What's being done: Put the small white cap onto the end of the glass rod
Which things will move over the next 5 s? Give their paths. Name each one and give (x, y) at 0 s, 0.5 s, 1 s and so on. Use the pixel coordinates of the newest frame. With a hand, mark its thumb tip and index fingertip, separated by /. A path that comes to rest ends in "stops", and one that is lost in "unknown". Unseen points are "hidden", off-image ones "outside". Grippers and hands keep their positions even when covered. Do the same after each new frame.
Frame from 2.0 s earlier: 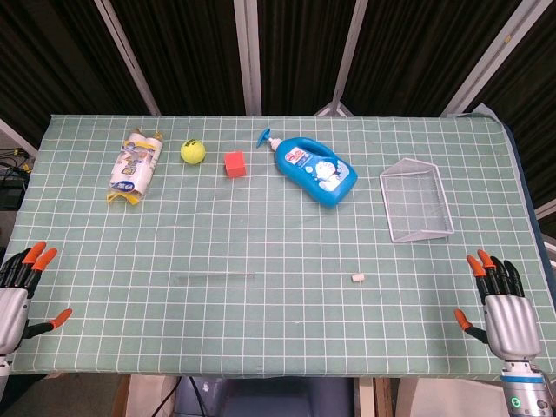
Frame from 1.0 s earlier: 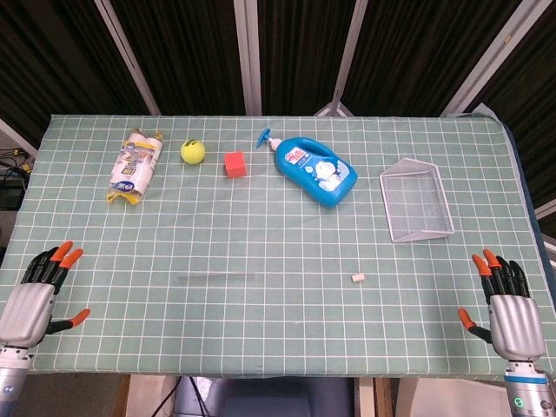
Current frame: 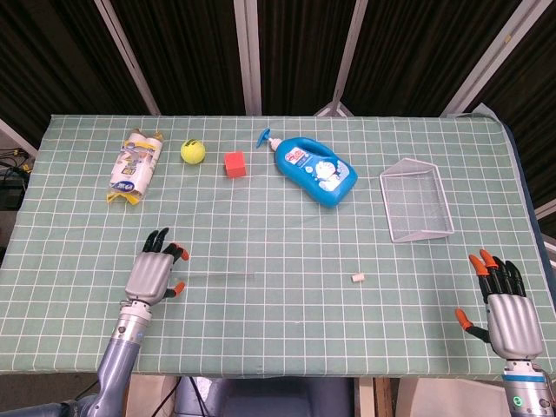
clear glass rod: (215, 276) (215, 276) (215, 276) (215, 277) (215, 273) (219, 262) (220, 249) (210, 234) stops
left robot hand: (183, 284)/(187, 258) (202, 284)/(206, 262) (208, 285)/(210, 268) (208, 282)/(211, 272) (208, 275)/(211, 265) (211, 264)/(215, 254) (209, 252)/(214, 242) (199, 239)/(204, 228) (197, 236)/(202, 226) stops
right robot hand: (457, 310)/(470, 255) (456, 310)/(470, 256) (456, 311)/(470, 256) (456, 310)/(470, 255) (457, 311)/(471, 256) (451, 309)/(463, 255) (426, 300)/(430, 253) (376, 284)/(368, 258) (367, 283)/(361, 263) (366, 284)/(360, 267) (364, 283)/(359, 268)

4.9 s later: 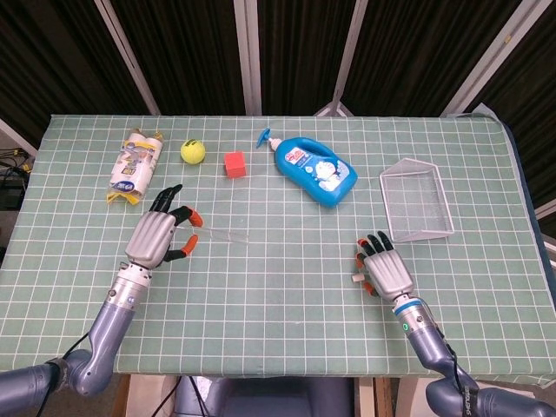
clear glass rod: (208, 232) (205, 230) (206, 232) (225, 238) (250, 238) (259, 231) (252, 226) (257, 227) (262, 230) (265, 231) (267, 232)
small white cap: (358, 278) (358, 278) (358, 279) (361, 265) (365, 233) (348, 222) (325, 219) (314, 218) (310, 219) stops
left robot hand: (196, 235)/(201, 226) (194, 234)/(199, 224) (195, 235)/(199, 226) (213, 242)/(217, 233) (242, 242)/(245, 233) (250, 239)/(252, 229) (246, 234)/(247, 224) (251, 234)/(251, 225) (256, 238)/(257, 228) (259, 239)/(260, 230) (261, 241)/(261, 231)
right robot hand: (364, 283)/(359, 268) (362, 282)/(358, 268) (362, 283)/(360, 272) (365, 270)/(363, 258) (368, 238)/(369, 227) (353, 227)/(353, 216) (330, 225)/(327, 213) (320, 224)/(315, 211) stops

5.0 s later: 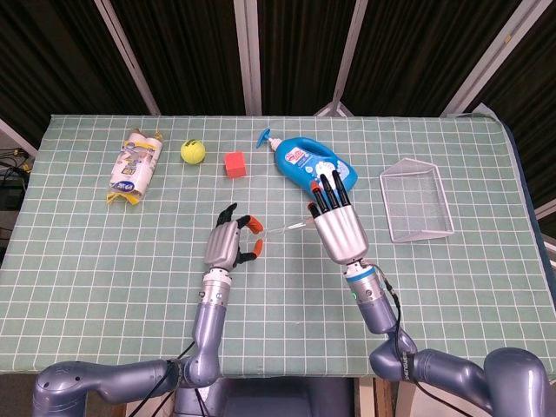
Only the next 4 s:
clear glass rod: (267, 232) (268, 232) (271, 233) (275, 235) (273, 234) (268, 241) (266, 252) (248, 252) (245, 262)
small white cap: (309, 222) (309, 222) (310, 224) (313, 225) (313, 227) (308, 239) (306, 255) (288, 258) (284, 262)
left robot hand: (261, 241)/(261, 231) (261, 241)/(262, 231) (265, 241)/(266, 232) (269, 242)/(270, 233) (268, 241)/(269, 232) (261, 246)/(263, 236) (259, 255)/(261, 246) (243, 255)/(246, 245) (225, 261)/(227, 235)
right robot hand: (317, 227)/(313, 215) (317, 227)/(313, 215) (317, 228)/(312, 216) (318, 229)/(312, 217) (322, 230)/(309, 200) (338, 230)/(324, 190) (354, 225)/(342, 186) (360, 224)/(351, 186) (365, 231)/(356, 190)

